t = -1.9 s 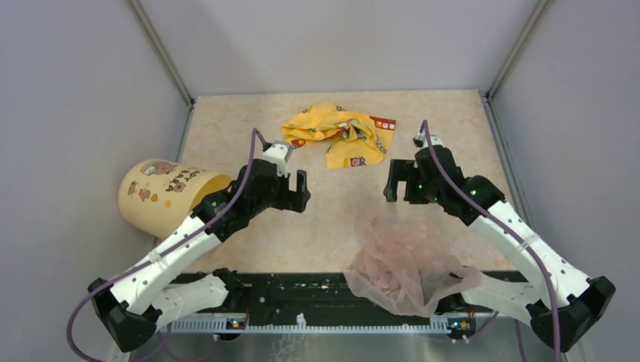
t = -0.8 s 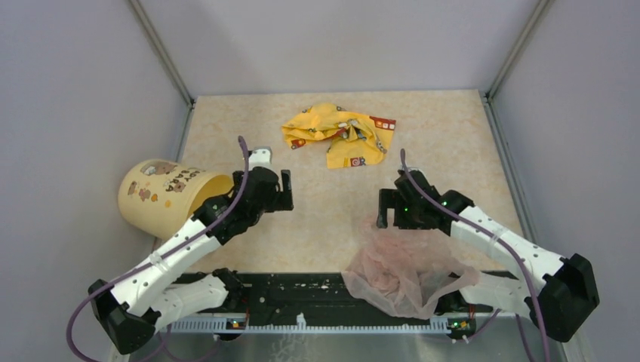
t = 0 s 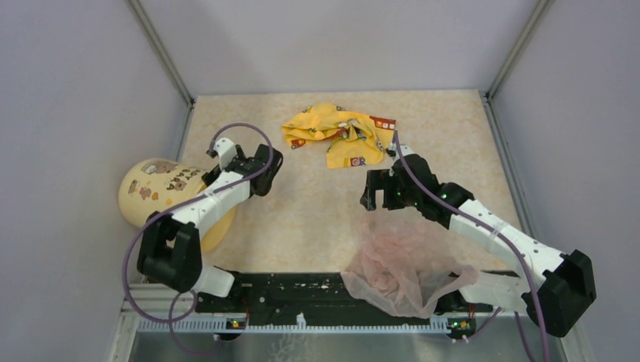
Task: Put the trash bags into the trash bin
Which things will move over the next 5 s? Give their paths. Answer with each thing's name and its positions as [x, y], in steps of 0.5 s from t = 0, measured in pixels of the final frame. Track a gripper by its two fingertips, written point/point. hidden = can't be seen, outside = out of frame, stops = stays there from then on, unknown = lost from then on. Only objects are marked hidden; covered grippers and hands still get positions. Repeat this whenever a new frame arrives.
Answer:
yellow trash bin: [176, 200] [175, 203] [200, 166] [216, 126] [223, 123] [239, 118] stops
pink translucent plastic bag: [403, 266] [403, 266] [403, 266] [403, 266] [403, 266] [403, 266] [403, 266] [403, 266] [401, 266] [386, 244] [373, 232]
robot's left gripper: [207, 188]/[227, 169] [219, 172]/[219, 172] [258, 147]/[258, 147] [265, 114]/[265, 114] [268, 127]/[268, 127] [256, 117]/[270, 118] [247, 111]/[277, 113] [256, 93]/[289, 97] [301, 169]/[326, 178] [302, 200]/[324, 208] [302, 200]/[322, 209]
robot's right gripper: [362, 200]/[388, 197] [363, 202]/[389, 199] [367, 202]/[394, 200] [373, 200]/[400, 198] [376, 201]/[404, 199] [377, 204]/[406, 202] [381, 204]/[411, 202] [378, 221]/[408, 216] [386, 222]/[395, 221] [369, 192]/[369, 192] [347, 181]/[347, 181]

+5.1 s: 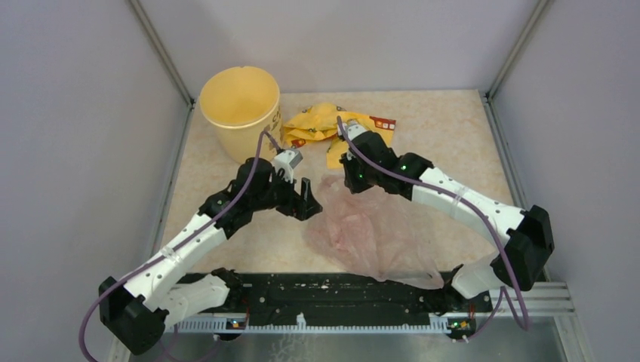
pink translucent plastic bag: [370, 232] [371, 233] [359, 224] [344, 214] [336, 208] [335, 207] [336, 206] [414, 33] [370, 127] [390, 121] [376, 154]
robot's left gripper: [302, 197]/[322, 207] [302, 180]/[323, 192] [318, 184]/[325, 188] [302, 180]/[302, 180] [293, 177]/[293, 177] [296, 180]/[296, 180] [305, 175]/[305, 175] [328, 50]/[328, 50] [329, 138]/[329, 138] [325, 130]/[325, 130] [322, 122]/[322, 122]
robot's right gripper: [345, 183]/[345, 183] [338, 188]/[338, 188] [336, 185]/[337, 185] [354, 185]/[383, 179] [397, 200]/[423, 208] [396, 206]/[416, 214] [403, 204]/[403, 204] [487, 36]/[487, 36] [408, 118]/[408, 118] [414, 138]/[414, 138] [432, 106]/[432, 106]

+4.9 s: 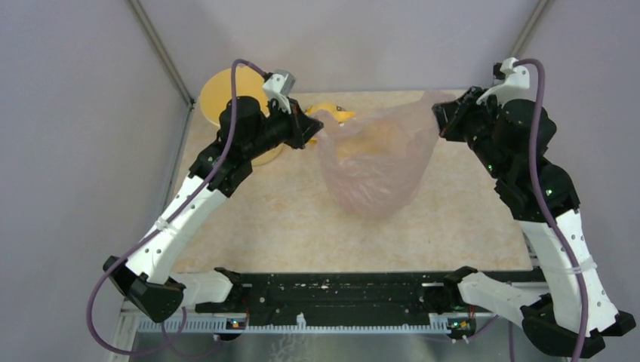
pink translucent plastic bag: [378, 155] [364, 145] [454, 36] [406, 73] [404, 62] [380, 104] [386, 47] [373, 80] [383, 126] [385, 157] [383, 163]
robot's left gripper: [322, 123]/[322, 123] [350, 63]/[350, 63] [347, 78]/[347, 78] [332, 87]/[332, 87] [340, 156]/[340, 156] [286, 51]/[286, 51] [337, 107]/[337, 107] [332, 107]/[332, 107] [326, 107]/[326, 107] [322, 106]/[327, 108] [304, 101]/[336, 111]
robot's right gripper: [433, 105]/[433, 105] [419, 47]/[419, 47] [435, 78]/[435, 78] [429, 57]/[429, 57] [381, 177]/[381, 177] [514, 29]/[514, 29] [416, 101]/[416, 101] [425, 102]/[425, 102] [428, 97]/[428, 97] stops

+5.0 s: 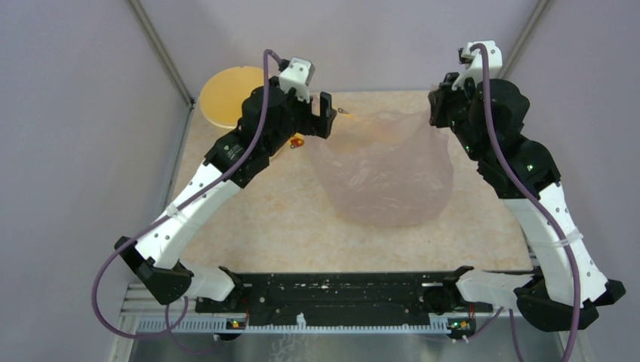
yellow trash bin: [243, 117] [243, 117] [243, 117] [242, 118] [237, 123] [250, 136] [291, 165] [330, 187] [341, 183] stops
pink translucent plastic bag: [383, 163] [392, 160] [404, 156] [434, 156] [452, 159] [450, 160] [442, 143] [446, 118] [450, 110] stops
robot's left gripper: [303, 100]/[335, 111] [267, 82]/[303, 88] [263, 94]/[290, 95] [268, 98]/[283, 99] [275, 109]/[275, 109] [289, 122]/[289, 122] [325, 158]/[325, 158] [367, 190]/[367, 190] [378, 196]/[380, 197] [375, 185]/[392, 200] [343, 133]/[368, 151]
robot's right gripper: [431, 93]/[431, 93] [438, 98]/[438, 98] [461, 86]/[461, 86] [486, 76]/[486, 76] [486, 71]/[486, 71] [486, 65]/[486, 65] [508, 44]/[508, 44] [522, 22]/[522, 22] [503, 15]/[503, 15] [506, 10]/[506, 10] outside

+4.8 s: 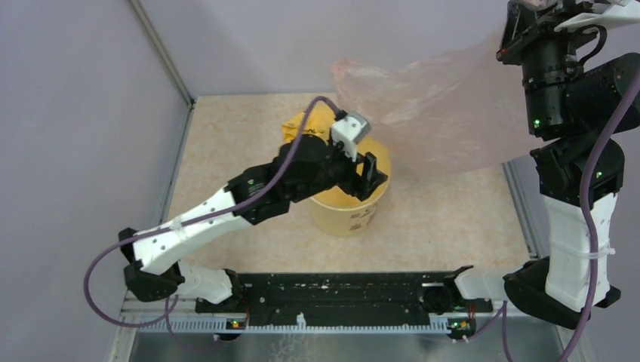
pink translucent plastic bag: [448, 108] [449, 104] [449, 106] [436, 111] [409, 106] [371, 106] [349, 102] [342, 108] [349, 132] [348, 141] [339, 136]
robot's left gripper: [366, 158]/[387, 175] [300, 100]/[338, 111] [301, 77]/[338, 83] [299, 92]/[320, 94] [281, 88]/[281, 88] [265, 82]/[265, 82] [247, 74]/[247, 74] [250, 69]/[250, 69] [256, 71]/[256, 71] [253, 80]/[253, 80] [238, 81]/[238, 81]
robot's right gripper: outside outside outside outside outside outside outside outside outside [303, 33]/[303, 33] [284, 55]/[316, 37]

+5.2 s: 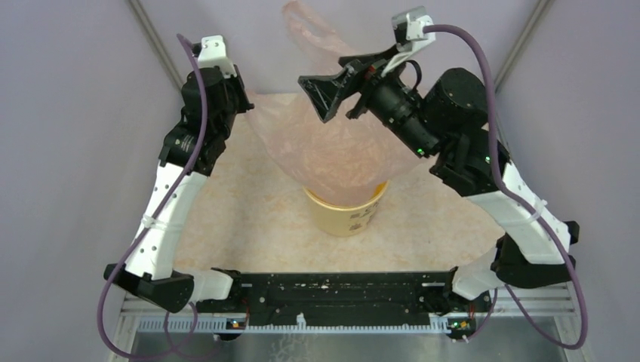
pink translucent plastic bag: [333, 132] [331, 130] [326, 132] [316, 135] [316, 140] [318, 141] [319, 141] [322, 142] [314, 145] [321, 150] [325, 152]
robot's left gripper: [241, 83]/[241, 83] [247, 88]/[247, 88] [250, 88]/[250, 88] [255, 89]/[255, 89] [267, 90]/[267, 90] [270, 89]/[270, 89] [270, 89]/[270, 89] [271, 89]/[271, 89] [275, 88]/[275, 88] [283, 88]/[283, 88] [287, 89]/[287, 89]
robot's right gripper: [301, 77]/[337, 60] [421, 109]/[461, 106] [392, 93]/[422, 92] [363, 158]/[369, 157] [349, 178]/[364, 174] [349, 170]/[373, 164] [353, 153]/[382, 144] [352, 122]/[381, 114] [346, 164]/[346, 164] [347, 170]/[365, 164] [324, 139]/[343, 131]

